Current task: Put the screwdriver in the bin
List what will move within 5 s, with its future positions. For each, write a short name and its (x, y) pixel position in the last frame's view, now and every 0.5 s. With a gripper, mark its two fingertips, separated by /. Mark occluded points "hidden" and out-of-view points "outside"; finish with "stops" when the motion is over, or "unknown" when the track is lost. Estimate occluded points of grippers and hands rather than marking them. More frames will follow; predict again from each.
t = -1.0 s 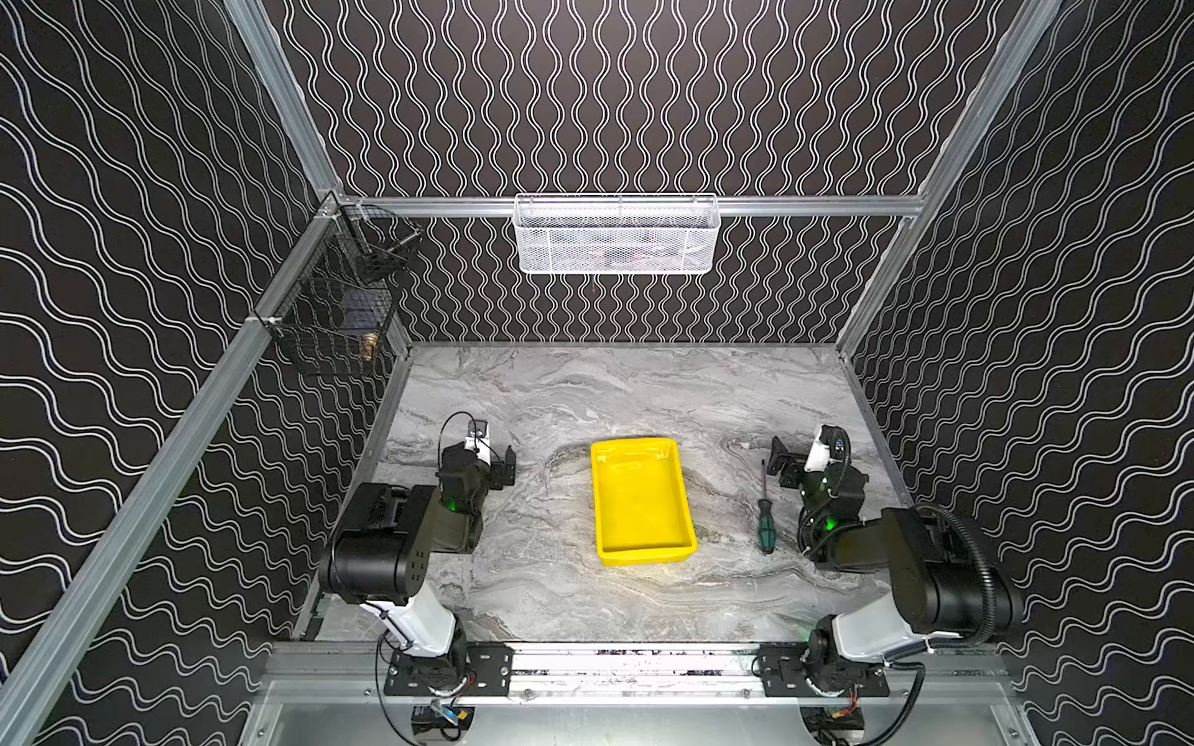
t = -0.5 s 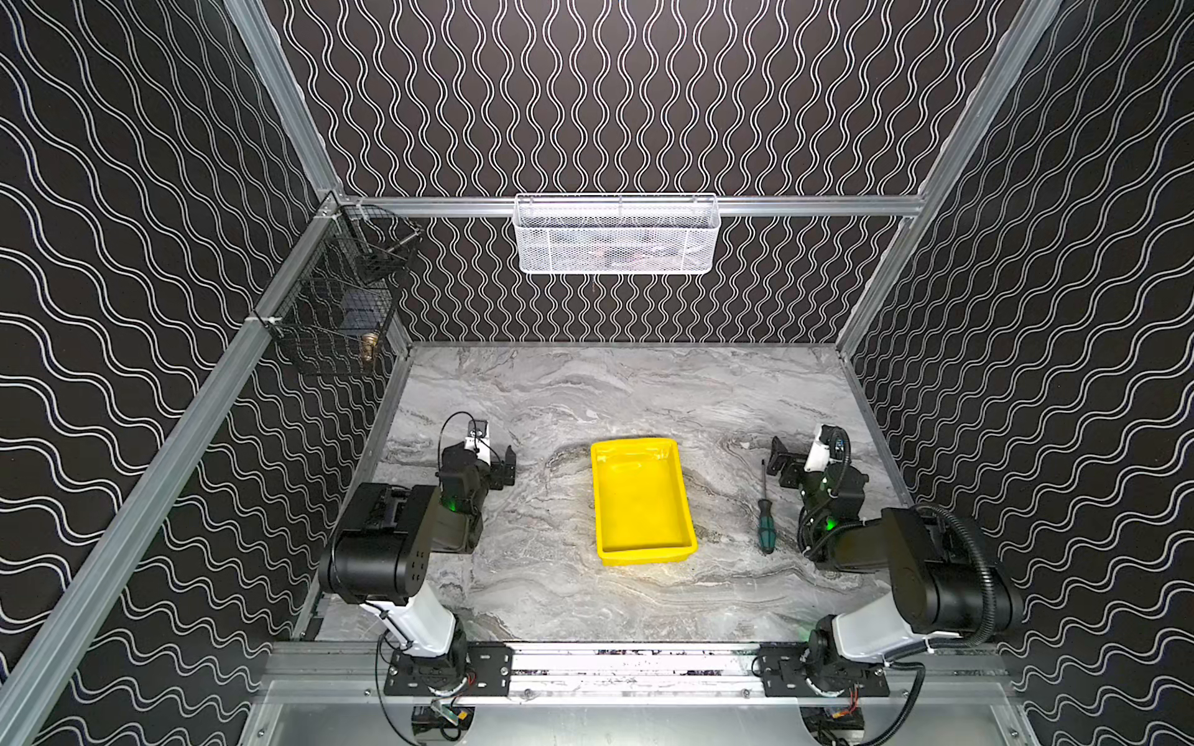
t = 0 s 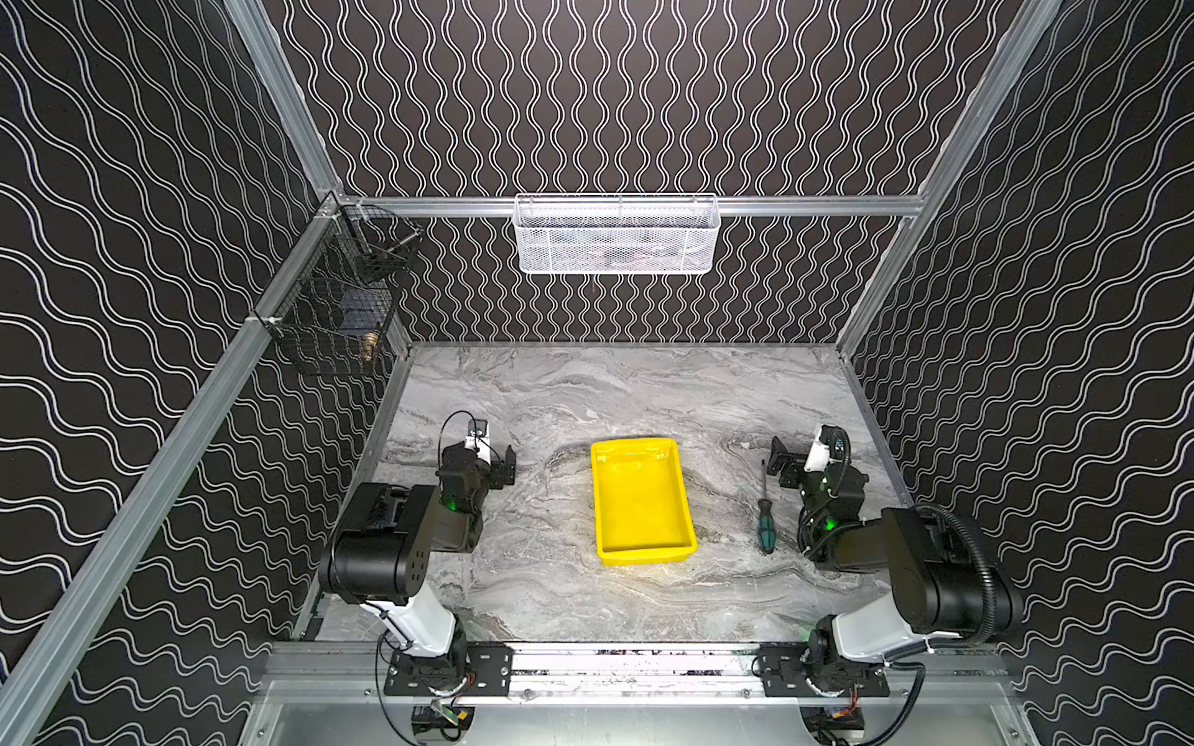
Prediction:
left gripper: (455, 446)/(511, 448) (455, 446)/(511, 448) (425, 386)/(483, 382) (476, 369)/(524, 371) (513, 403)/(557, 406) (524, 412)/(567, 416) stops
right gripper: (776, 436)/(830, 440) (776, 436)/(830, 440) (785, 410)/(841, 414) (784, 418)/(830, 412) (767, 473)/(807, 469) (763, 500)/(800, 498) (751, 513)/(784, 514) (754, 518)/(778, 520) (755, 517)/(771, 519) (756, 508)/(770, 510) (756, 504)/(770, 506)

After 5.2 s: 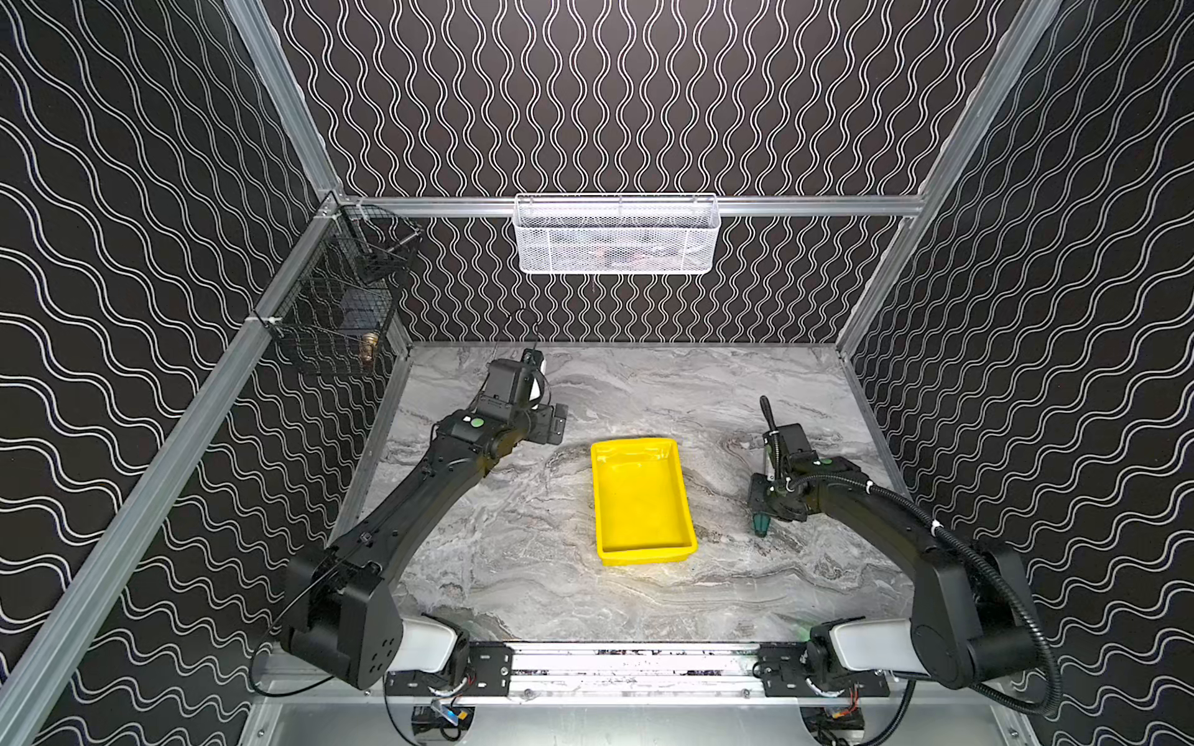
green-handled screwdriver: (763, 490) (727, 468) (691, 466) (657, 482) (645, 497) (644, 506) (638, 508) stops
left gripper: (522, 414)/(563, 418) (515, 411)/(557, 414) (507, 408)/(550, 410) (499, 404)/(542, 405) (495, 402)/(540, 402) (494, 401)/(539, 401) (494, 402)/(539, 402) (494, 403)/(539, 403) (486, 398)/(532, 398) (461, 427)/(518, 427) (459, 444)/(515, 446)
right gripper: (756, 504)/(770, 505) (723, 483)/(737, 483) (688, 483)/(703, 479) (656, 499)/(671, 493) (643, 512)/(658, 507) (642, 523)/(658, 517) (639, 518)/(663, 510) (635, 510)/(669, 499) (708, 419)/(752, 414) (755, 423)/(806, 424) (759, 448)/(815, 455)

